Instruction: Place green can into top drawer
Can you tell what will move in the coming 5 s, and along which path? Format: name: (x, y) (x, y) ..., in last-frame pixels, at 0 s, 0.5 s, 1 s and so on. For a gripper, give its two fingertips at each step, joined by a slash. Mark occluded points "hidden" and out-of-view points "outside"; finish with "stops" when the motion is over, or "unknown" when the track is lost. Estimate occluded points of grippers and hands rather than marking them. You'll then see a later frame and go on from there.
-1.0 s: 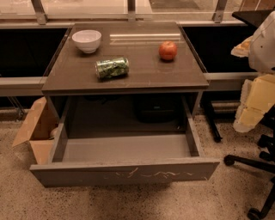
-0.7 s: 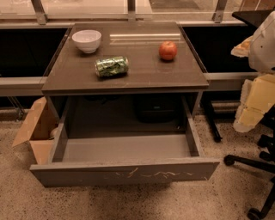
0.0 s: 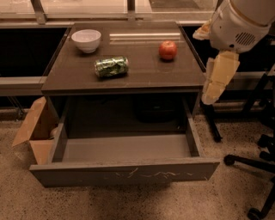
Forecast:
green can: (112, 67) (112, 67) (112, 67) (112, 67) (112, 67) (112, 67) (112, 67) (112, 67) (110, 68) (110, 71) (109, 75)
robot gripper: (207, 102)/(194, 36) (176, 95)/(165, 34) (165, 92)/(154, 34) (157, 88)/(145, 33) (144, 81)/(128, 32) (133, 82)/(120, 37) (123, 84)/(111, 43) (114, 82)/(106, 51) (107, 79)/(103, 59) (106, 83)/(102, 63) (105, 87)/(101, 66)

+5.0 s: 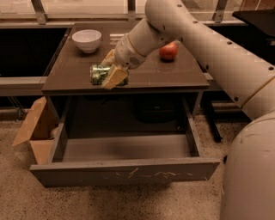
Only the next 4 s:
green can: (109, 75) (109, 80) (106, 94) (110, 116) (115, 126) (118, 129) (122, 133) stops
robot gripper: (105, 87)/(101, 66) (105, 92)/(101, 70) (101, 106)/(96, 84) (107, 128)/(101, 106) (111, 137)/(106, 116) (114, 140)/(110, 121) (116, 144)/(115, 125) stops

